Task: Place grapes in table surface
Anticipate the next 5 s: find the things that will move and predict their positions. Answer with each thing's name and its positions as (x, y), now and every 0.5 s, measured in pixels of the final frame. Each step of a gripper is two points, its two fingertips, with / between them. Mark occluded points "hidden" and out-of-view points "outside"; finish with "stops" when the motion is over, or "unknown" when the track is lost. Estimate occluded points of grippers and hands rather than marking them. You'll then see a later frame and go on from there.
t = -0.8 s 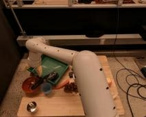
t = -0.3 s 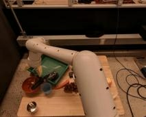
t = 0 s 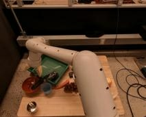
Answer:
robot's right gripper: (39, 76)/(25, 71) (39, 76)/(25, 71) (39, 76)/(25, 71) (41, 76)/(28, 71) (54, 79)/(42, 72) (66, 82)/(54, 74) (67, 83)/(55, 74) (69, 84)/(58, 75) (76, 87)/(66, 78) (74, 89)/(65, 82) (70, 87)/(68, 85)

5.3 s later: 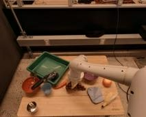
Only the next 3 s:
bunch of dark red grapes: (75, 87) (72, 80) (69, 75) (66, 77) (63, 87) (62, 92) (62, 92)
robot's right gripper: (70, 85)/(69, 85) (70, 79)/(69, 79) (69, 72)/(68, 71) (65, 73)/(64, 72) (62, 85)/(61, 84) (64, 91)/(58, 88) (66, 93)/(55, 86)

